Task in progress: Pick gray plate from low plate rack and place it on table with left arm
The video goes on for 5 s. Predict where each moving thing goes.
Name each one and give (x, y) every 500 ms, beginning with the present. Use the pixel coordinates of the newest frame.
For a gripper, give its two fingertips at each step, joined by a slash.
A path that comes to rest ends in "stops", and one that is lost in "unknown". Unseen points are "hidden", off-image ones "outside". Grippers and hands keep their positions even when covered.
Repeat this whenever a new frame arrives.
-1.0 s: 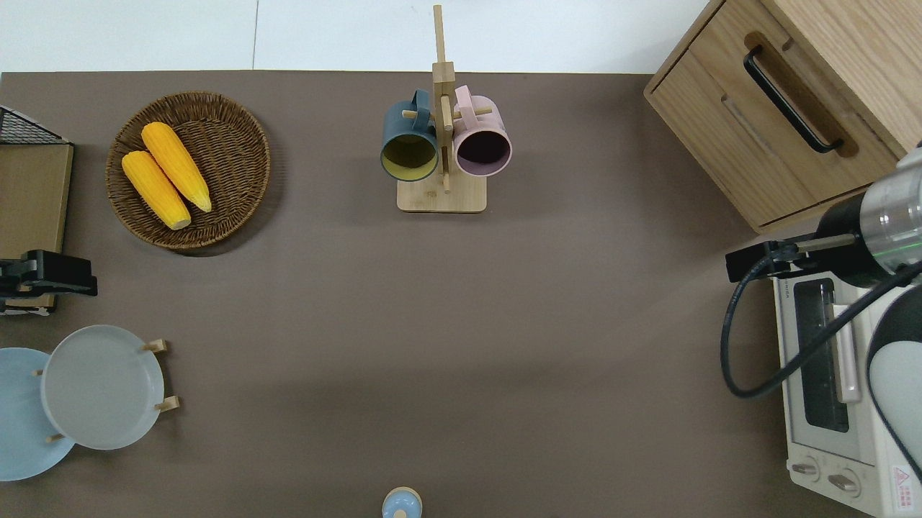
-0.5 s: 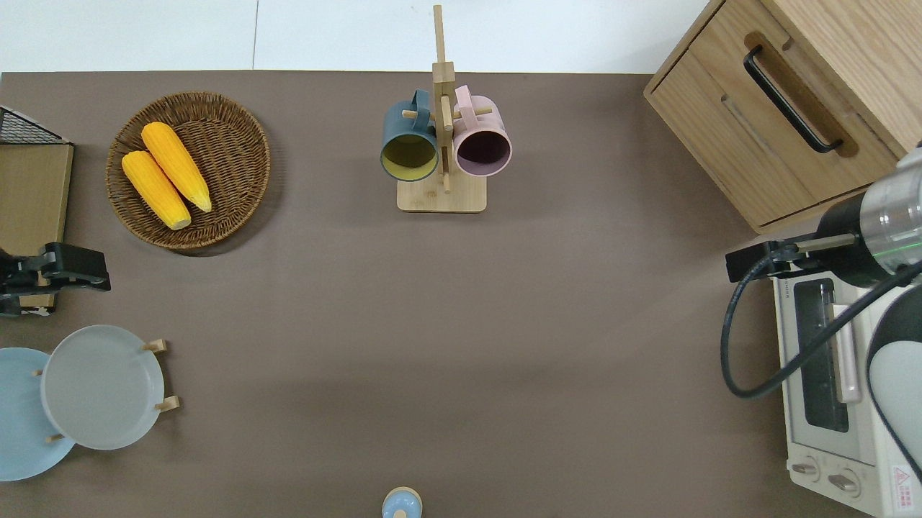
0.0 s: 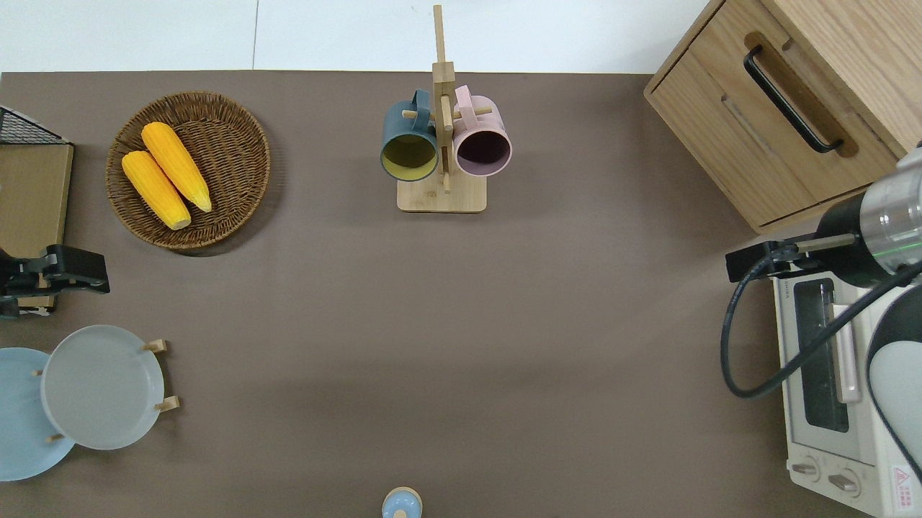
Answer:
gray plate: (102, 387) (102, 387) (102, 387) (102, 387) (102, 387) (102, 386) (100, 384) (97, 381) (111, 376) (138, 368) (165, 360)
robot's left gripper: (102, 286)/(19, 309) (89, 316)/(0, 332) (69, 344)/outside (66, 362)/outside (82, 372)/(2, 377) (71, 378)/(34, 381) (58, 379)/(51, 379) (57, 378)/(50, 379) (41, 374)/(34, 375) (24, 375)/(17, 376) (80, 365)/(73, 366)

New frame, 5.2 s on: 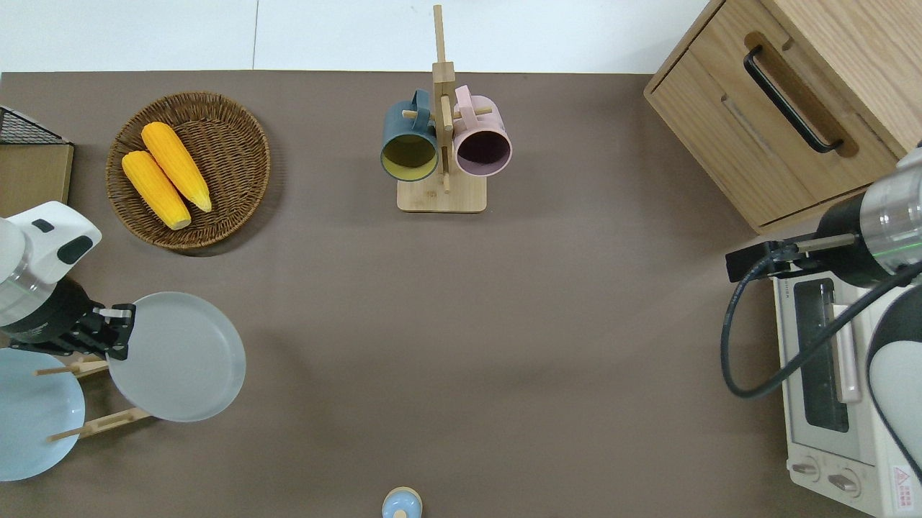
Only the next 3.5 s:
gray plate: (176, 357) (221, 322) (243, 335) (263, 355) (282, 357) stops
robot's left gripper: (120, 354)/(114, 355) (174, 318)/(169, 320) (196, 344)/(191, 345) (214, 367)/(210, 368) (232, 364)/(209, 373) (233, 345)/(181, 363) (165, 311)/(103, 331) (114, 291)/(44, 312)

